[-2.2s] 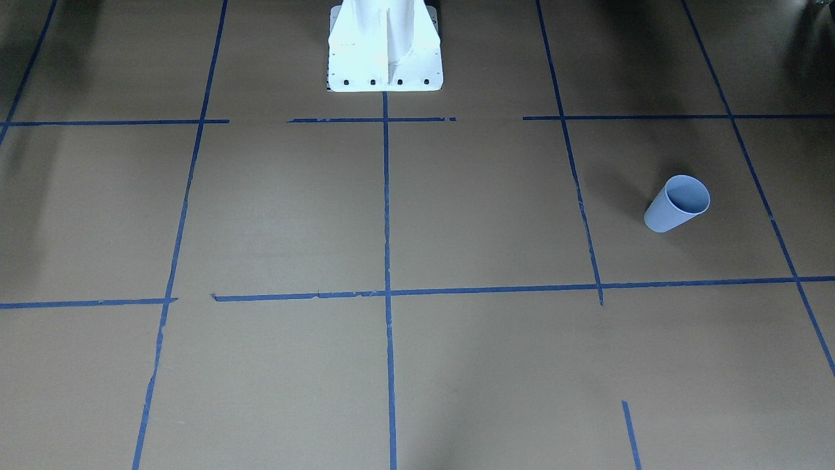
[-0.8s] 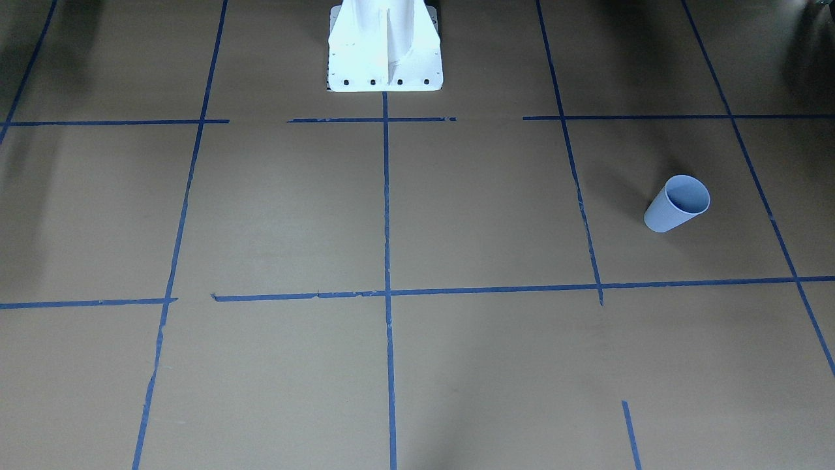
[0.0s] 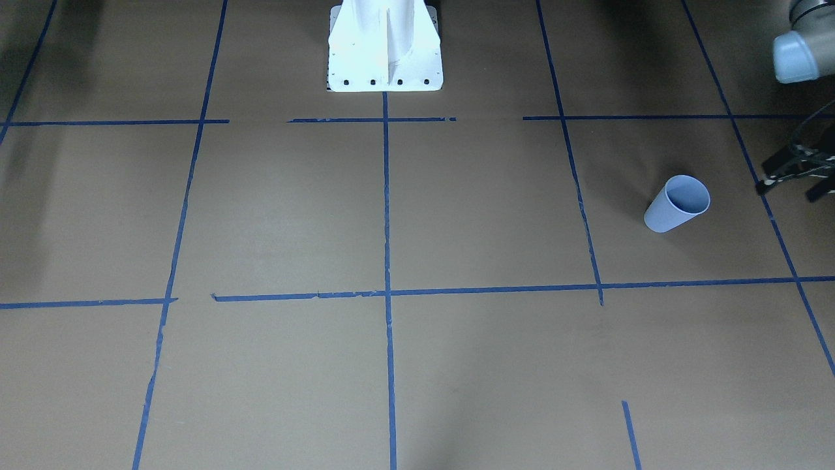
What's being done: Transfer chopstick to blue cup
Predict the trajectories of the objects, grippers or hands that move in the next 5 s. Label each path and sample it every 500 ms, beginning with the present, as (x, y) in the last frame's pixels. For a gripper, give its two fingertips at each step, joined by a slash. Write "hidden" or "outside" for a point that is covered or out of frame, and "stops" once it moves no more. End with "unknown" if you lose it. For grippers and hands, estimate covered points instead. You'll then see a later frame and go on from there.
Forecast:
blue cup: (677, 204) (677, 204) (677, 204) (672, 204) (650, 206) (628, 208) (549, 207) (451, 204) (379, 202) stops
robot's left gripper: (798, 198)/(752, 192) (744, 201)/(700, 198) (723, 202)/(680, 199) (709, 206)/(678, 205) (689, 208)/(688, 208) (659, 212)/(657, 212) (524, 202)/(522, 202) (417, 196)/(415, 196) (399, 201)/(397, 201) (402, 201)/(401, 201) (411, 200)/(395, 202)

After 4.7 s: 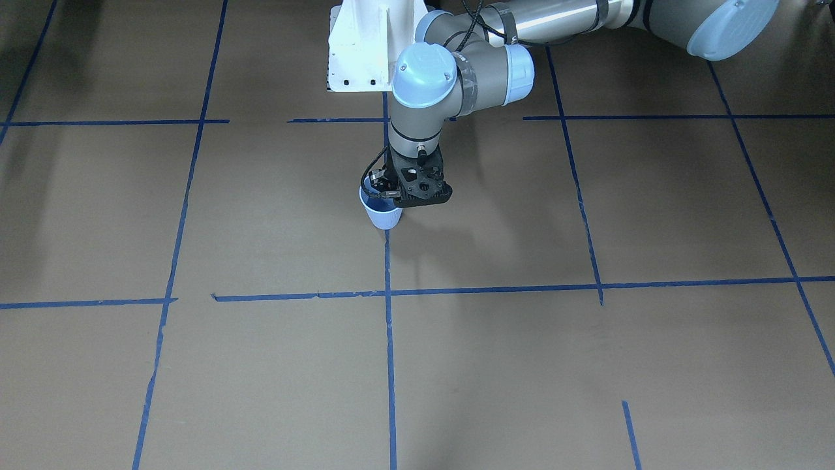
robot's left gripper: (404, 201)/(402, 201) (421, 198)/(388, 201) (487, 185)/(437, 184) (659, 198)/(606, 187) (801, 193)/(743, 181) (813, 189)/(755, 177) (801, 185)/(746, 171) stops

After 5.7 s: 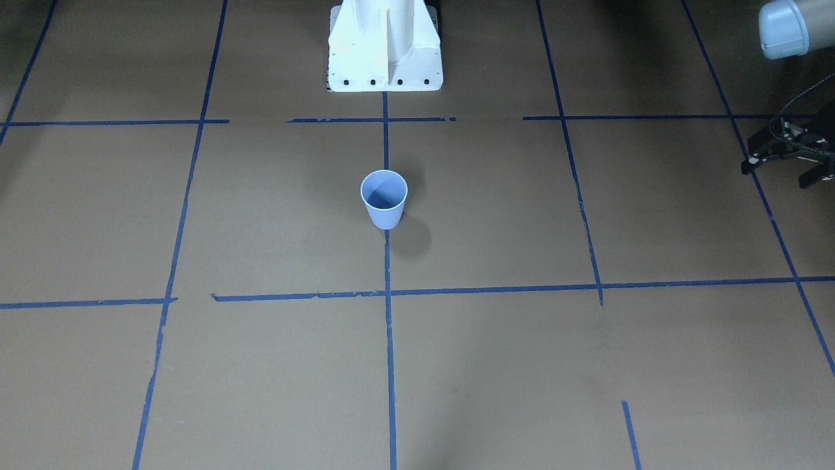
pink chopstick: hidden hidden (134, 202) (190, 191) (299, 170) (334, 176) (356, 187) (367, 193) (371, 196) stops
robot's left gripper: (800, 182)/(746, 169) (809, 172)/(757, 164) outside/(800, 161) outside stops
robot's right gripper: outside outside (38, 236)/(33, 236) (179, 211)/(174, 211) (298, 189)/(292, 188) (331, 200)/(325, 200) (349, 212)/(343, 211) (360, 213)/(355, 212) (365, 219)/(359, 218) (373, 224)/(363, 222) (390, 214)/(340, 209)

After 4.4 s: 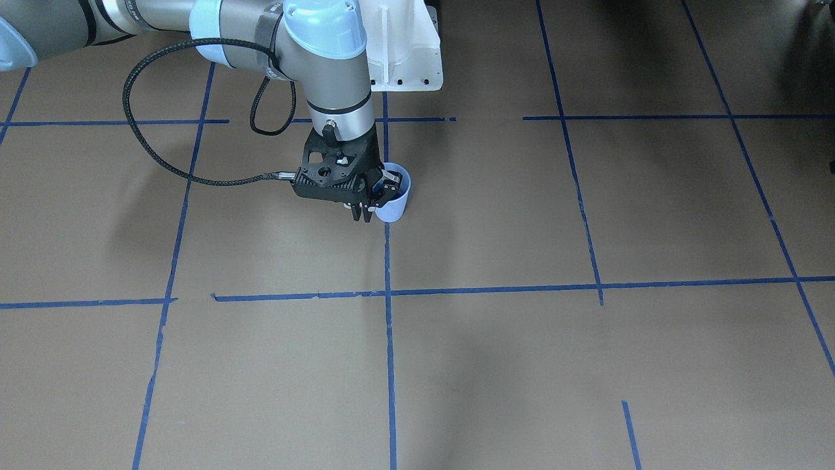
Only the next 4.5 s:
robot's right gripper: (371, 224)/(363, 223) (392, 215)/(346, 209) (320, 236)/(261, 234) (153, 272)/(90, 280) (18, 259)/outside outside outside stops

